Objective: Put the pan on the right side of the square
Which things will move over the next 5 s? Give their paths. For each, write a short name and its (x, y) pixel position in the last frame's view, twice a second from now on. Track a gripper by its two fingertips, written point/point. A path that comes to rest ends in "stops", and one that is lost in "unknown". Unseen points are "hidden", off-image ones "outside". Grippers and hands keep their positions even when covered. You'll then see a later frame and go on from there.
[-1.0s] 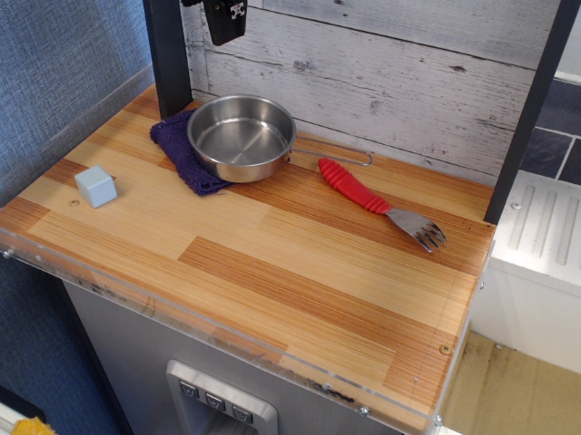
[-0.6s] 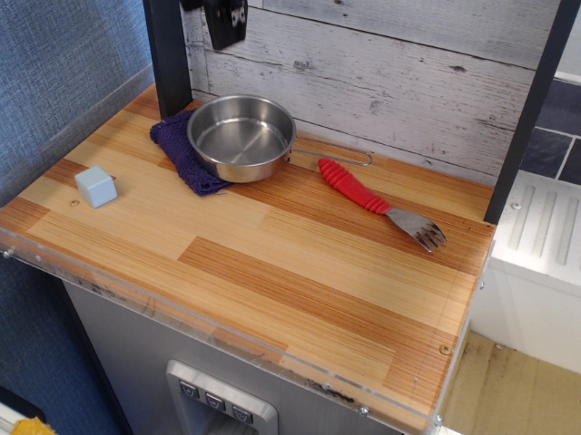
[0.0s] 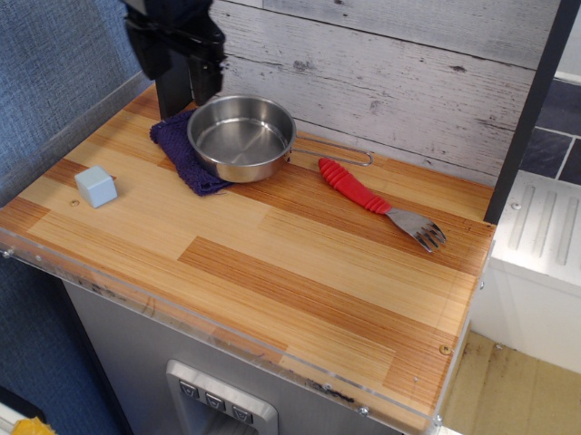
steel pan with wire handle: (246, 140) (246, 140) (246, 140) (247, 140) (250, 143) (239, 142) (219, 136) (199, 130) (183, 156) (185, 197) (187, 226)
black robot gripper: (155, 76)/(205, 101) (144, 96)/(201, 114) (162, 121)/(216, 137) (179, 134)/(212, 145) (189, 137)/(202, 144) (178, 132)/(192, 140) (158, 125)/(172, 132) (138, 118)/(153, 125) (123, 141)/(138, 149) (127, 179)/(142, 187) (132, 207)/(146, 215)

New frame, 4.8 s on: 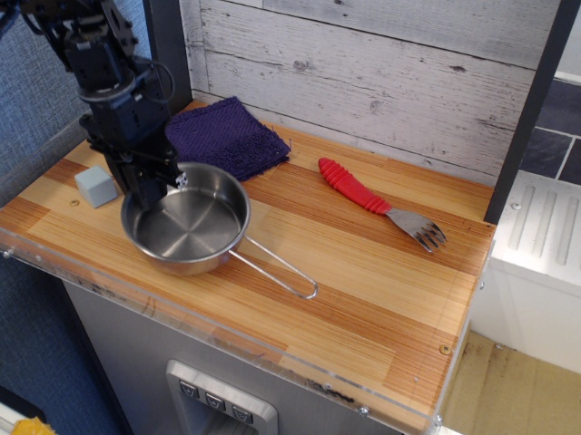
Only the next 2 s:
steel pan with wire handle: (190, 221) (183, 232) (177, 233) stops
black robot gripper: (134, 201)/(149, 209) (128, 215)/(142, 223) (113, 215)/(144, 225) (103, 206)/(149, 221) (108, 105)/(156, 134)

